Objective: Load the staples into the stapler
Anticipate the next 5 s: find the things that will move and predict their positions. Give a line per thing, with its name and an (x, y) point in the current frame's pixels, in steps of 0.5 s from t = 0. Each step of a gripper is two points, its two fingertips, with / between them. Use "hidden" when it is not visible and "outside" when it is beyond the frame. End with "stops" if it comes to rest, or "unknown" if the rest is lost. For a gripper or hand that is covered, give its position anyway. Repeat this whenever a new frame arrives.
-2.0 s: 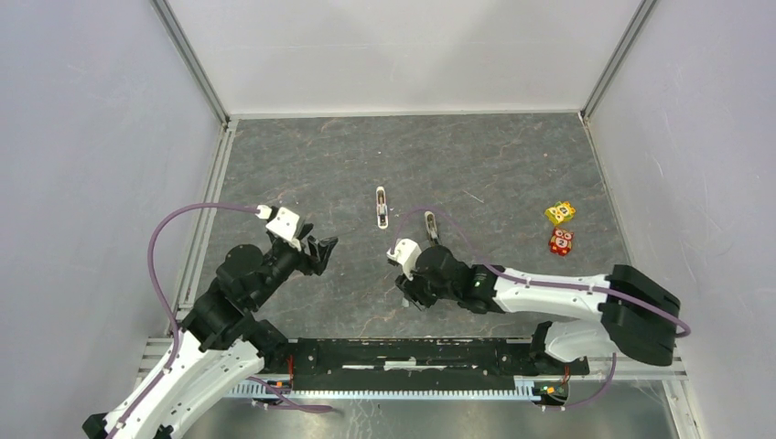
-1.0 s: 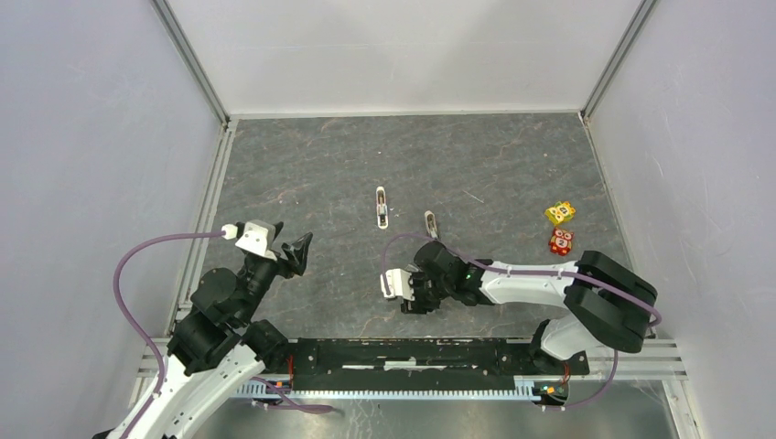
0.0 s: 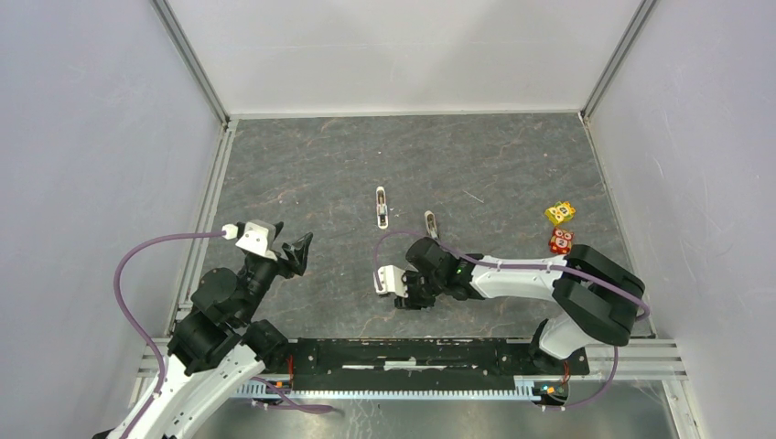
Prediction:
robot's right gripper: (406, 308)/(404, 295) (407, 306)/(406, 297) (410, 299)/(409, 290) (448, 251)/(450, 243) (466, 255)/(468, 247) (466, 261)/(469, 249) (464, 238)/(476, 231) (474, 246)/(481, 247) (471, 254)/(481, 255) (468, 251)/(476, 253) (468, 252)/(475, 253)

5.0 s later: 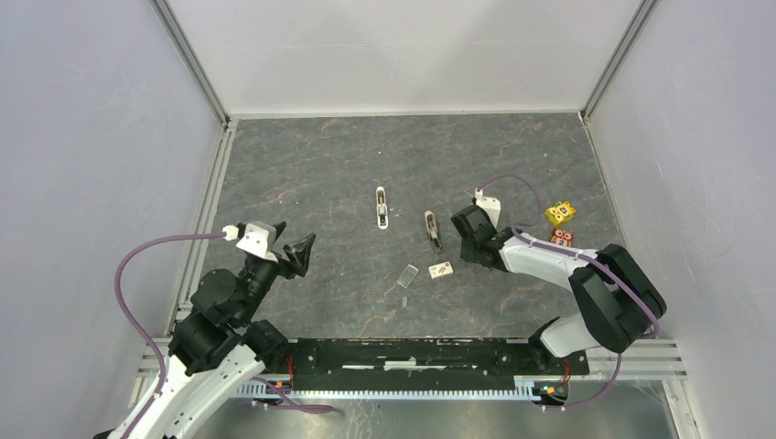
robot's right gripper: (468, 252)/(475, 253) (468, 250)/(471, 251) (461, 243)/(464, 243) (435, 228)/(438, 227) (432, 231)/(435, 230) (433, 229)/(436, 229) (434, 232)/(436, 231) stops

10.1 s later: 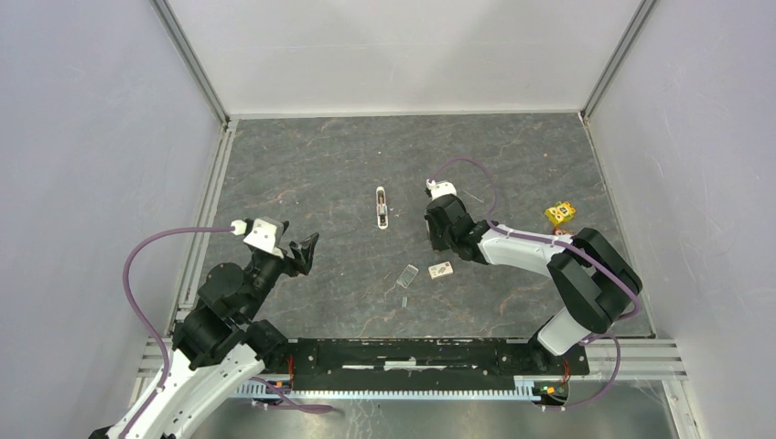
robot's left gripper: (290, 221)/(317, 231) (290, 221)/(317, 231) (290, 221)/(317, 231) (291, 221)/(318, 231) (291, 221)/(318, 231) (291, 221)/(318, 231) (291, 221)/(318, 231) (292, 221)/(319, 231) (292, 221)/(319, 231) (320, 221)/(347, 227) (362, 218)/(377, 214)

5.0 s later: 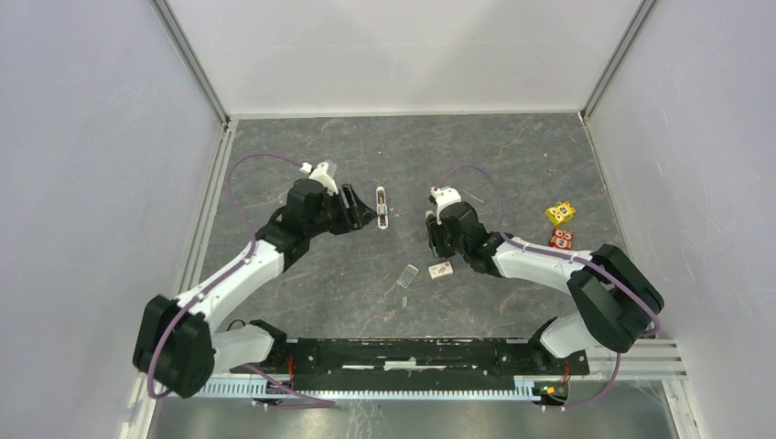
robot's left gripper: (361, 218)/(376, 214) (382, 216)/(392, 212) (405, 212)/(415, 209) (424, 222)/(431, 219) (426, 229)/(434, 227) (425, 230)/(433, 228) (425, 230)/(431, 229) (421, 230)/(431, 229) (379, 199)/(398, 199) (318, 220)/(350, 224) (311, 226)/(344, 231)
robot's right gripper: (432, 243)/(441, 239) (436, 247)/(442, 244) (437, 246)/(440, 244) (437, 245)/(439, 244) (435, 246)/(442, 242) (435, 233)/(443, 229) (437, 239)/(442, 237) (437, 237)/(444, 235) (418, 244)/(429, 239) (401, 287)/(411, 281) (400, 295)/(409, 291)

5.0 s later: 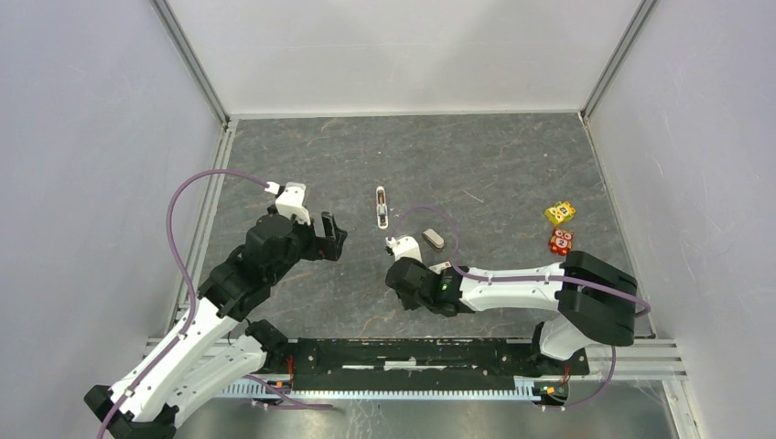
robot's left gripper: (311, 226)/(344, 231) (309, 226)/(342, 231) (308, 226)/(342, 232) (309, 226)/(342, 233) (333, 242)/(359, 246) (369, 239)/(378, 240) (379, 229)/(381, 229) (380, 235)/(381, 236) stops
robot's right gripper: (400, 295)/(408, 291) (402, 301)/(409, 298) (398, 304)/(403, 302) (399, 305)/(402, 304) (399, 293)/(402, 292) (399, 252)/(401, 251) (389, 249)/(390, 248) stops

